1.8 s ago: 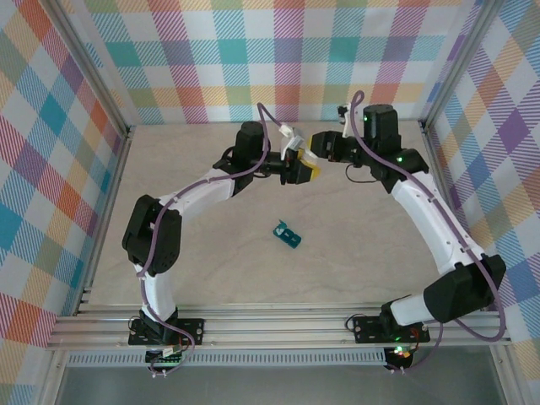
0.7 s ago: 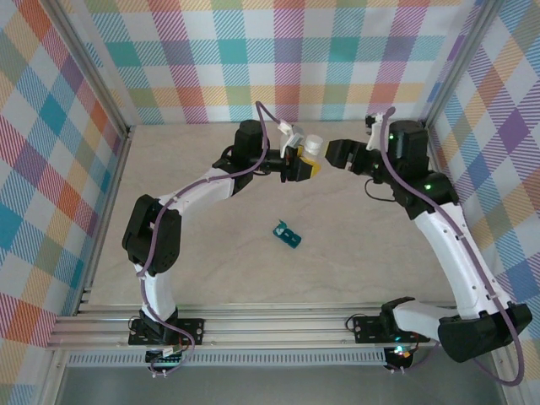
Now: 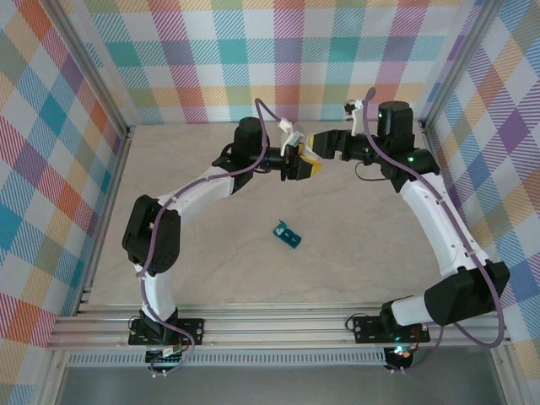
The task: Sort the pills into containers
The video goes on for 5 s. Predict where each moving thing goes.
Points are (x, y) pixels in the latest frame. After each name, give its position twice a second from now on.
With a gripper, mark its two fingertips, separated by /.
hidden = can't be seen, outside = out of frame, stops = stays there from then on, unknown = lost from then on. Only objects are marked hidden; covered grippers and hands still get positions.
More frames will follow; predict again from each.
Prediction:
robot's right gripper: (310, 141)/(324, 139) (311, 141)/(317, 140) (310, 143)/(319, 145) (314, 142)/(336, 147) (323, 139)/(337, 139) (314, 138)/(325, 138) (312, 139)/(317, 139) (311, 144)/(320, 144) (309, 141)/(319, 142) (316, 147)/(336, 146) (318, 143)/(333, 142)

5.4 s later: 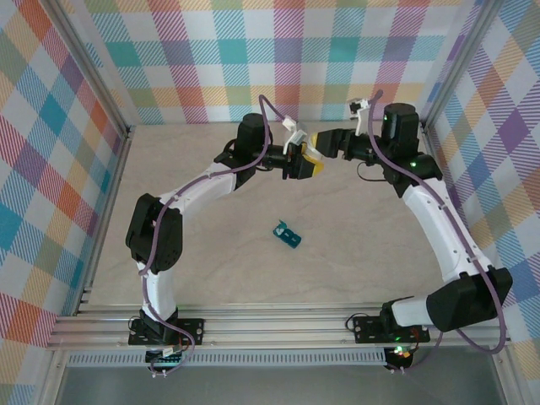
white pill bottle with orange label: (312, 152) (312, 152) (311, 152) (311, 154) (313, 154) (313, 153) (313, 152) (312, 153) (313, 155) (319, 168) (328, 188)
robot's left gripper: (321, 158)/(322, 166) (321, 158)/(322, 166) (320, 160)/(322, 168) (321, 161)/(322, 169) (321, 159)/(323, 167) (322, 159)/(323, 168) (323, 160)/(324, 168) (322, 161)/(324, 169) (322, 160)/(324, 168) (306, 163)/(316, 180) (270, 152)/(287, 168)
robot's right gripper: (313, 138)/(326, 136) (312, 140)/(321, 139) (311, 141)/(317, 140) (310, 142)/(320, 142) (329, 144)/(345, 144) (318, 142)/(330, 141) (311, 141)/(321, 141) (311, 141)/(319, 141) (312, 139)/(321, 140) (321, 155)/(330, 156) (328, 176)/(337, 176)

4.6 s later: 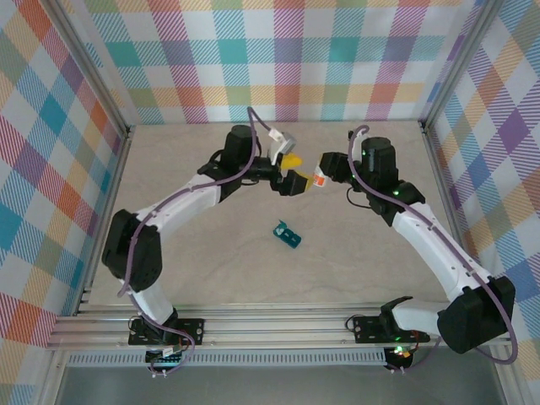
white pill bottle with orange label: (322, 172) (330, 192) (323, 195) (321, 203) (321, 205) (321, 205) (321, 205) hidden hidden hidden (321, 205)
robot's left gripper: (301, 163)/(311, 180) (263, 153)/(283, 166) (229, 146)/(257, 146) (227, 145)/(255, 144) (225, 157)/(253, 155) (226, 170)/(254, 170) (236, 185)/(263, 186) (252, 200)/(278, 206) (253, 203)/(279, 210) (255, 206)/(281, 213) (256, 208)/(280, 215)
robot's right gripper: (323, 158)/(332, 159) (328, 178)/(338, 178) (322, 180)/(331, 180) (317, 190)/(326, 190) (313, 194)/(330, 194) (308, 186)/(326, 186) (294, 233)/(312, 234) (296, 237)/(315, 237) (293, 234)/(312, 235) stops

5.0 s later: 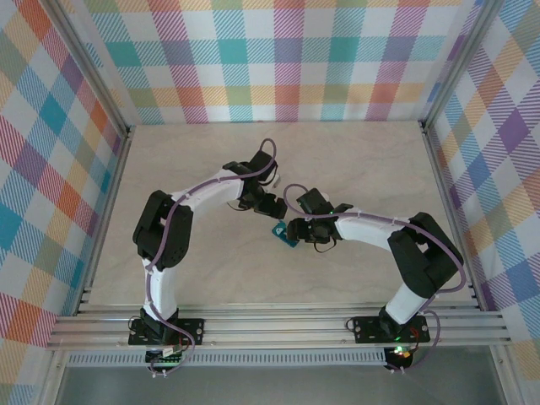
robot's left gripper: (256, 208)/(280, 215) (259, 218)/(273, 222) (267, 221)/(276, 224) (278, 220)/(279, 221) (277, 225)/(277, 225) (275, 227)/(276, 227) (276, 229)/(276, 229) (277, 228)/(277, 228) (275, 229)/(276, 229) stops

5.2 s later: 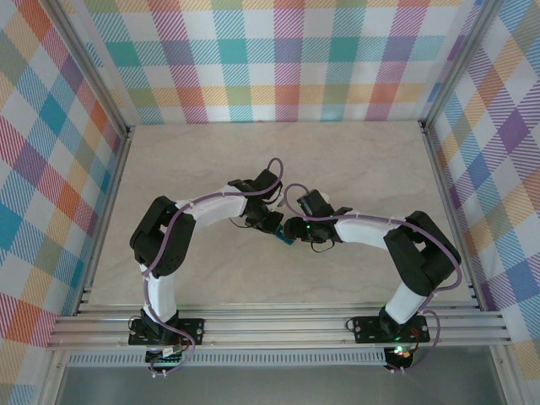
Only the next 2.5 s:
robot's left gripper: (273, 230)/(273, 231) (270, 221)/(278, 224) (233, 168)/(263, 174) (166, 174)/(201, 175) (168, 213)/(198, 212) (174, 203)/(202, 202)
robot's right gripper: (288, 233)/(304, 235) (290, 236)/(308, 238) (311, 191)/(338, 196) (375, 176)/(405, 189) (373, 204)/(402, 211) (362, 197)/(389, 200)

